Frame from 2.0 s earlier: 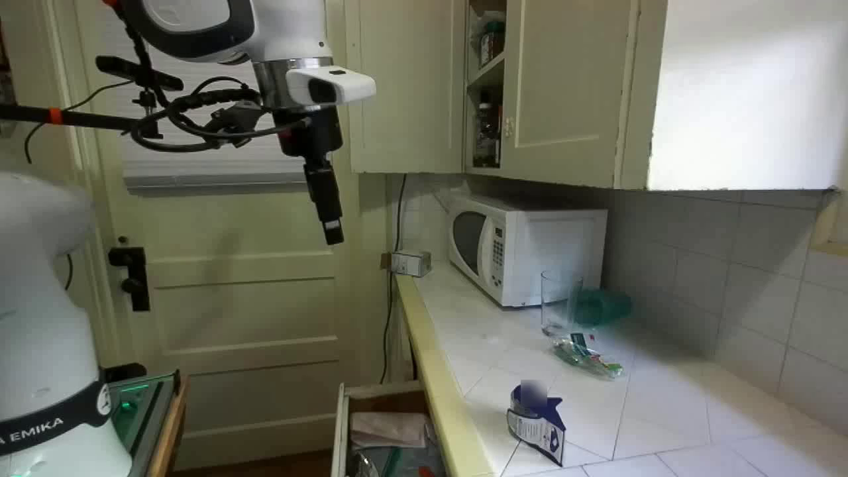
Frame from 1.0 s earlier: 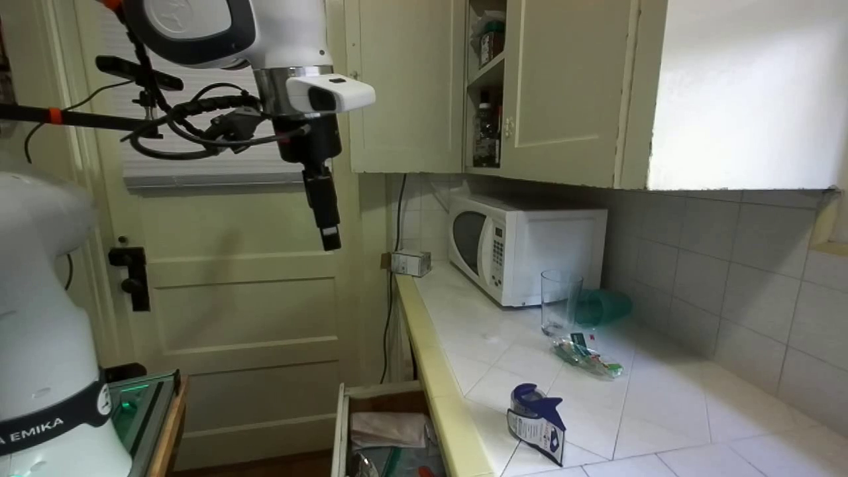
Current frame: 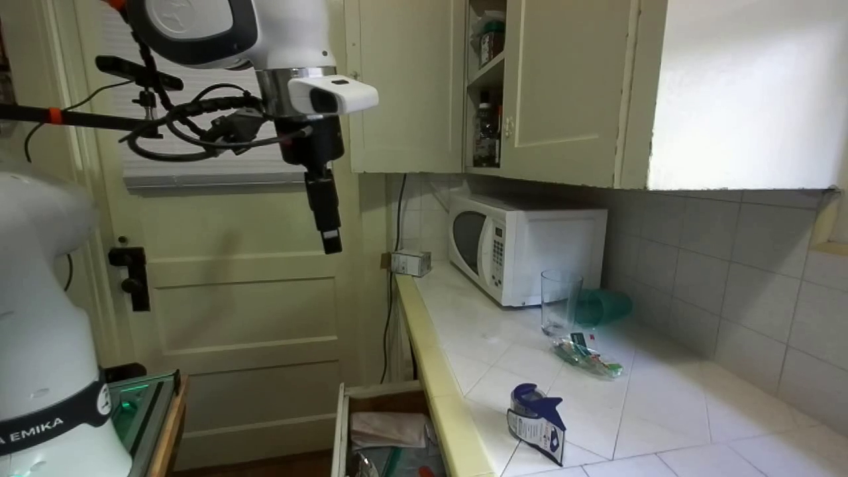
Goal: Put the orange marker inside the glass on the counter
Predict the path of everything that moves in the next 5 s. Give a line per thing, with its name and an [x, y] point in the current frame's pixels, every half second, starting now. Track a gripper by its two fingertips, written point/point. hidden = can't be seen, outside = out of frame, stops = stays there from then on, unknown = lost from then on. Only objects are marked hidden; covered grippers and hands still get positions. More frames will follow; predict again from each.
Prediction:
gripper: [335, 254]/[330, 229] [318, 327]/[324, 288] [335, 379]/[336, 336] [349, 376]/[346, 335] [369, 422]/[356, 381] [383, 454]/[366, 414] [383, 458]/[366, 417] [397, 462]/[382, 421] outside/[360, 432] outside/[349, 461] outside/[330, 466]

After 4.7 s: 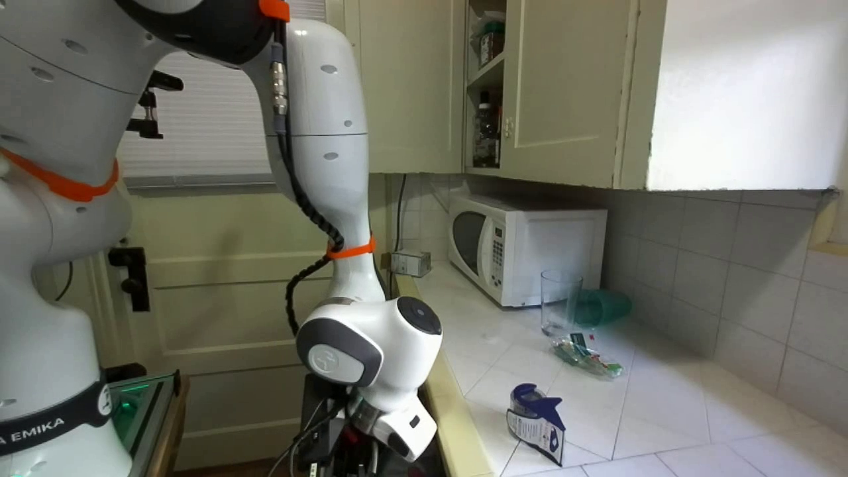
cream wooden drawer: [390, 437] [383, 438] [378, 439] [373, 439] stops
gripper: outside/[340, 460] outside/[342, 476] outside outside/[323, 476] outside/[324, 460] outside/[353, 470] outside outside [398, 457]/[349, 473] [403, 454]/[354, 473] [414, 453]/[366, 475]

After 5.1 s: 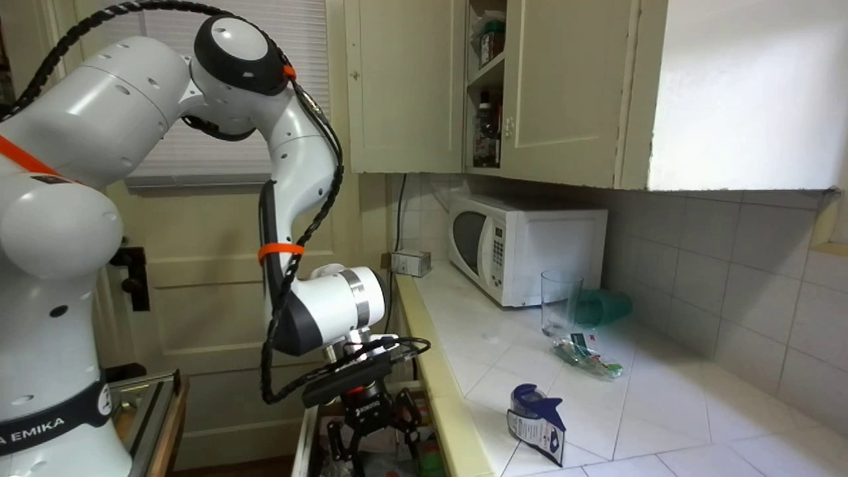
orange marker: [394, 474] [394, 474] [394, 474] hidden hidden [402, 440] [391, 406] [382, 372] [409, 347] [436, 322] [463, 292]
gripper: [413, 456]/outside [408, 476]/outside outside outside outside [403, 452]/[399, 455] [367, 430]/[363, 432] [383, 388]/[381, 391] [414, 357]/[413, 360] [449, 346]/[447, 348] [488, 298]/[487, 302]

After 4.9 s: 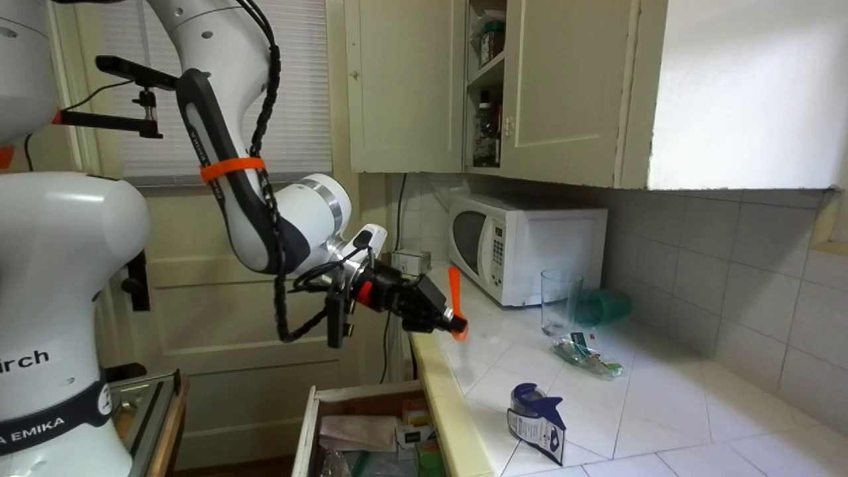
orange marker: [456, 303] [482, 259] [502, 217] [485, 200] [490, 185] [507, 186] [523, 230] [537, 228] [552, 222] [558, 223] [561, 231]
gripper: [464, 327]/[463, 330] [527, 237]/[525, 241] [523, 237]/[521, 240] [499, 218]/[497, 221] [506, 194]/[504, 197] [521, 207]/[518, 208] [537, 267]/[534, 268] [547, 250]/[544, 250] [566, 250]/[563, 251] [569, 246]/[567, 247] [573, 257]/[570, 258]

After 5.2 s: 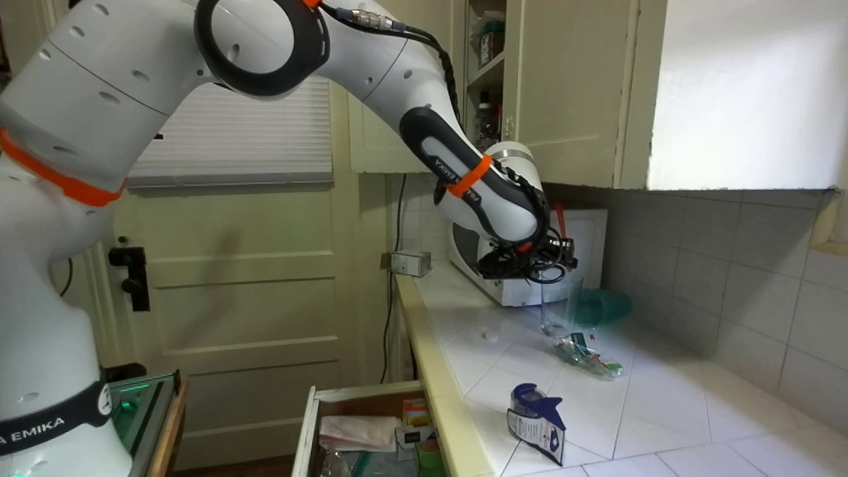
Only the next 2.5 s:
orange marker: [563, 237] [562, 271] [562, 299] stops
gripper: [574, 264]/[571, 265] [572, 271]/[552, 272] [580, 267]/[546, 268] [561, 248]/[527, 248] [512, 268]/[481, 267] [448, 247]/[422, 258]

